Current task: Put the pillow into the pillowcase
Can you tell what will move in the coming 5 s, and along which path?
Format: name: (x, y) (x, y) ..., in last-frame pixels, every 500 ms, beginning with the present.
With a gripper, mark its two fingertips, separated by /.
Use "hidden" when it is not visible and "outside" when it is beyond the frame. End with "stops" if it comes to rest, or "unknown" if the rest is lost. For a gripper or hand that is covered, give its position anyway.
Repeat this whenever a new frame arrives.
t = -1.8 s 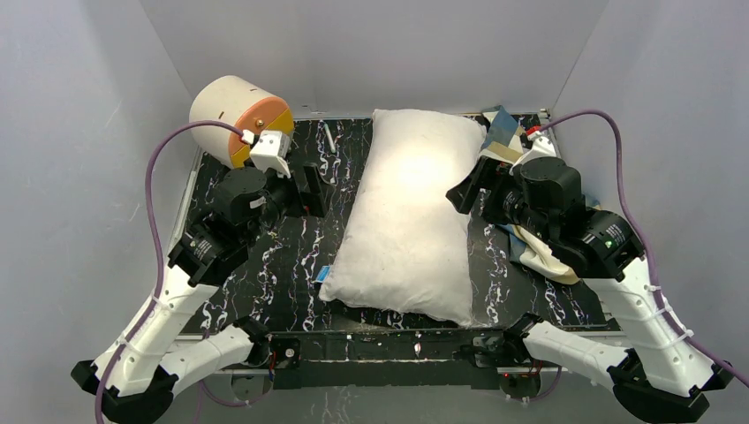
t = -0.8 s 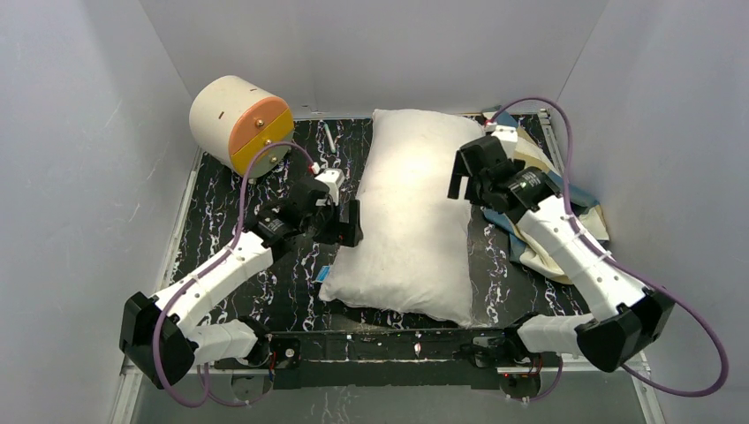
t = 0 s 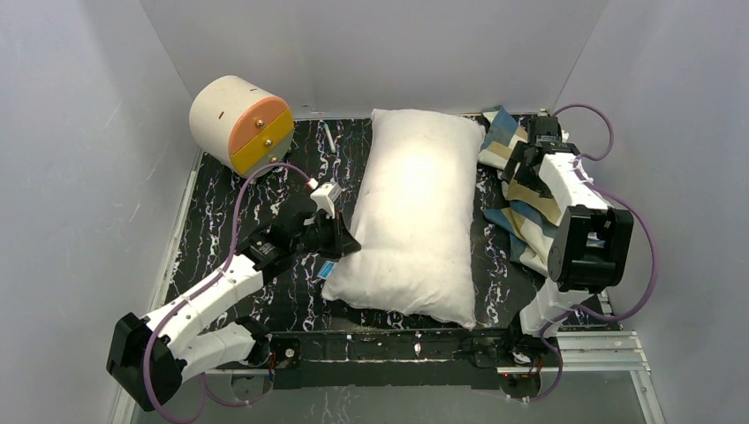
blue, tan and cream pillowcase: (538, 205) (532, 198) (509, 186) (464, 180) (440, 200) (437, 198) (437, 190) (439, 176) (444, 175) (441, 176) (436, 175)
robot's left gripper: (357, 245)/(359, 246) (347, 245)/(368, 251) (334, 210)/(366, 221) (330, 193)/(364, 203) (330, 197)/(365, 206) (352, 210)/(383, 218) (360, 203)/(391, 212) (369, 157)/(371, 157) (315, 154)/(338, 161) (360, 189)/(390, 200) (370, 182)/(372, 183)
robot's right gripper: (512, 183)/(540, 195) (520, 195)/(520, 195) (528, 109)/(528, 109) (432, 158)/(432, 158) (415, 189)/(428, 191) (459, 189)/(483, 197) (465, 225)/(490, 234) (493, 174)/(493, 174) (498, 150)/(498, 150) (482, 167)/(482, 167) (480, 172)/(480, 172)

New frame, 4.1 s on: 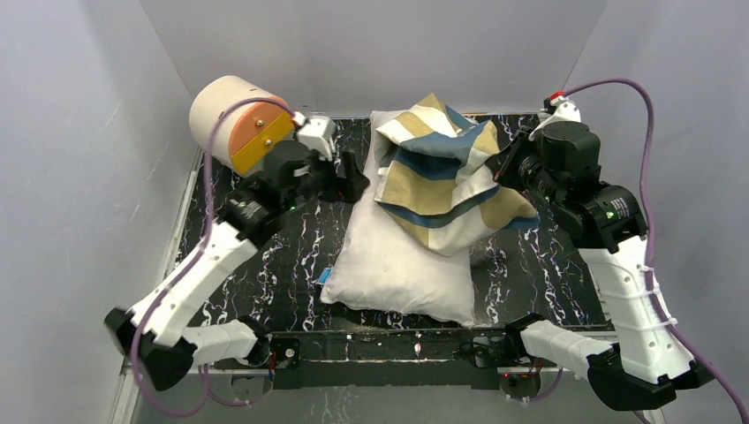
blue, tan and cream pillowcase: (445, 177) (440, 176) (435, 175) (430, 174) (425, 174) (420, 173) (415, 172) (410, 171) (405, 171) (400, 170) (395, 169)
robot's left gripper: (335, 172)/(366, 183) (372, 186)/(393, 194) (361, 164)/(363, 165) (301, 122)/(304, 122) (324, 203)/(327, 203) (278, 175)/(281, 175) (294, 163)/(321, 162) (349, 158)/(372, 167) (368, 146)/(389, 162) (382, 147)/(384, 148) (351, 119)/(353, 120)
robot's right gripper: (490, 160)/(490, 160) (480, 169)/(480, 169) (478, 172)/(478, 172) (466, 148)/(466, 148) (445, 182)/(463, 188) (470, 208)/(492, 220) (447, 245)/(468, 257) (445, 249)/(465, 257) (449, 253)/(470, 258) (451, 256)/(467, 260) (461, 251)/(461, 251)

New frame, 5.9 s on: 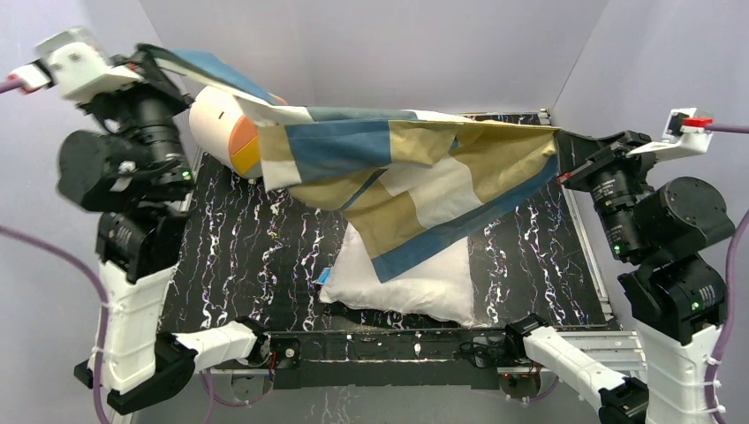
blue, tan and cream pillowcase: (386, 167) (392, 174) (397, 180) (403, 187) (408, 193) (413, 200) (419, 206) (424, 212) (430, 219) (427, 223) (413, 225)
robot's left gripper: (138, 50)/(142, 48) (167, 66)/(171, 65) (296, 136)/(318, 140) (270, 184)/(300, 177) (305, 259)/(333, 253) (323, 273)/(345, 271) (330, 249)/(332, 249) (316, 255)/(339, 259) (333, 260)/(361, 281) (310, 233)/(339, 251) (320, 228)/(322, 229)
robot's right gripper: (560, 128)/(560, 128) (600, 142)/(600, 142) (584, 147)/(584, 147) (564, 151)/(564, 151) (559, 151)/(559, 151) (553, 153)/(553, 153) (550, 154)/(550, 154) (550, 157)/(550, 157) (545, 158)/(545, 158) (543, 158)/(543, 158) (531, 159)/(531, 159)

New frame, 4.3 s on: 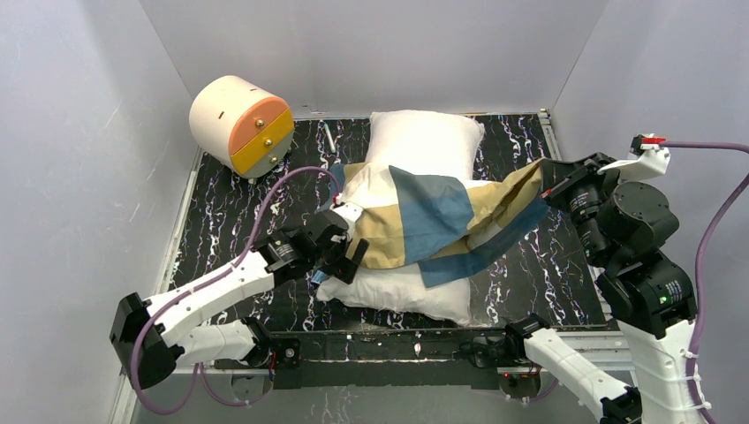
white pillow: (410, 219) (411, 218) (411, 218) (412, 217) (413, 217) (414, 216) (415, 215) (416, 215) (433, 217) (471, 223) (496, 227)
blue, tan and cream pillowcase: (433, 223) (419, 225) (404, 227) (390, 229) (376, 231) (361, 233) (347, 235) (333, 237) (325, 241) (327, 250) (328, 256)
robot's left gripper: (323, 247)/(351, 269) (324, 236)/(335, 243) (275, 130)/(279, 131) (89, 68)/(93, 66) (193, 96)/(198, 95) (207, 165)/(210, 165) (180, 176)/(183, 175) (169, 163)/(172, 163) (175, 168)/(178, 168) (182, 177)/(184, 176) (193, 157)/(227, 152)
robot's right gripper: (543, 158)/(543, 158) (539, 160)/(539, 160) (502, 121)/(502, 121) (480, 126)/(480, 126) (454, 153)/(454, 153) (438, 189)/(459, 196) (460, 198)/(488, 210) (444, 239)/(467, 250) (495, 217)/(495, 217) (545, 212)/(545, 212) (490, 178)/(527, 184)

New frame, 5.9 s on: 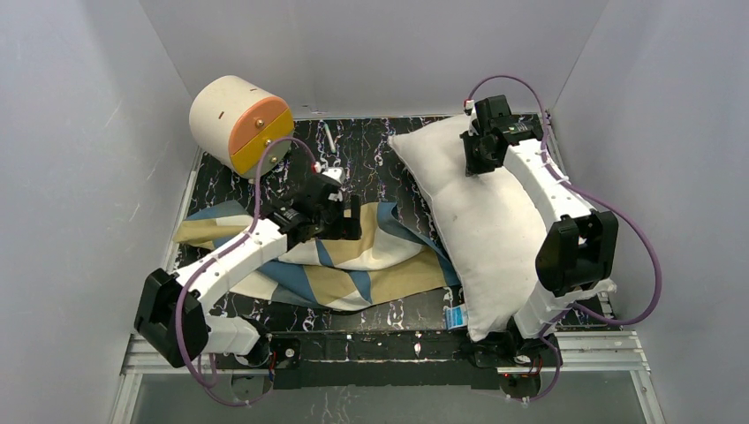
white pillow: (497, 227) (506, 218) (522, 206) (520, 207) (520, 199) (520, 186) (513, 191) (474, 222) (458, 230) (441, 239) (437, 240)
blue, tan and cream pillowcase: (322, 257) (322, 257) (345, 244) (348, 237) stops
robot's left gripper: (326, 227)/(358, 234) (361, 225)/(380, 231) (407, 173)/(410, 173) (355, 177)/(382, 184) (329, 209)/(354, 208) (327, 219)/(347, 215) (335, 213)/(337, 213) (334, 209)/(336, 209) (324, 202)/(327, 202) (327, 210)/(329, 210) (327, 214)/(329, 214)
robot's right gripper: (469, 173)/(472, 173) (497, 164)/(497, 164) (535, 177)/(535, 177) (531, 178)/(531, 178) (533, 141)/(533, 141) (541, 123)/(541, 123) (511, 154)/(511, 154) (470, 202)/(470, 202) (442, 246)/(445, 239) (406, 179)/(435, 165) (387, 153)/(414, 150)

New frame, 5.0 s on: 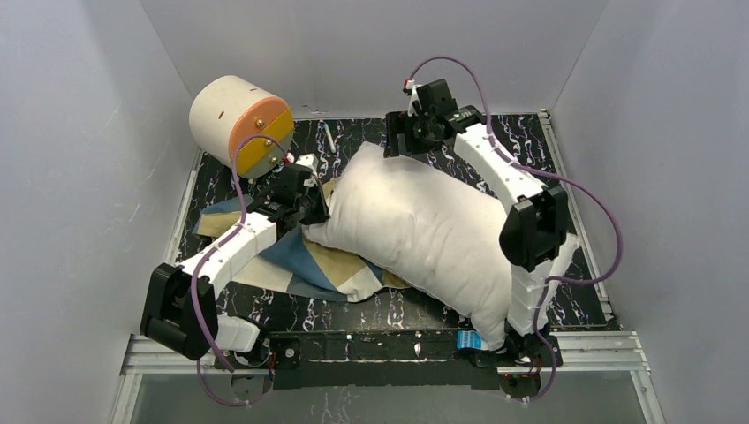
white pillow: (437, 240) (436, 240) (438, 233) (428, 182) (451, 194) (445, 224) (449, 241) (470, 238) (468, 235) (464, 227) (463, 227)
blue, tan and cream pillowcase: (344, 235) (344, 235) (339, 235) (323, 242) (324, 242) (326, 221) (328, 214) (328, 224) stops
robot's left gripper: (327, 214)/(329, 214) (325, 215)/(327, 215) (333, 219)/(335, 219) (333, 229)/(335, 229) (324, 217)/(326, 216) (326, 195)/(328, 194) (325, 188)/(327, 188) (315, 206)/(317, 206) (325, 204)/(326, 204) (328, 205)/(330, 205) (328, 210)/(330, 210)
robot's right gripper: (385, 156)/(412, 152) (401, 163)/(401, 163) (387, 152)/(387, 152) (359, 151)/(359, 151) (412, 173)/(412, 173) (364, 207)/(364, 207) (388, 198)/(388, 198) (419, 198)/(419, 198) (390, 204)/(416, 185) (372, 171)/(396, 155) (382, 180)/(399, 162)

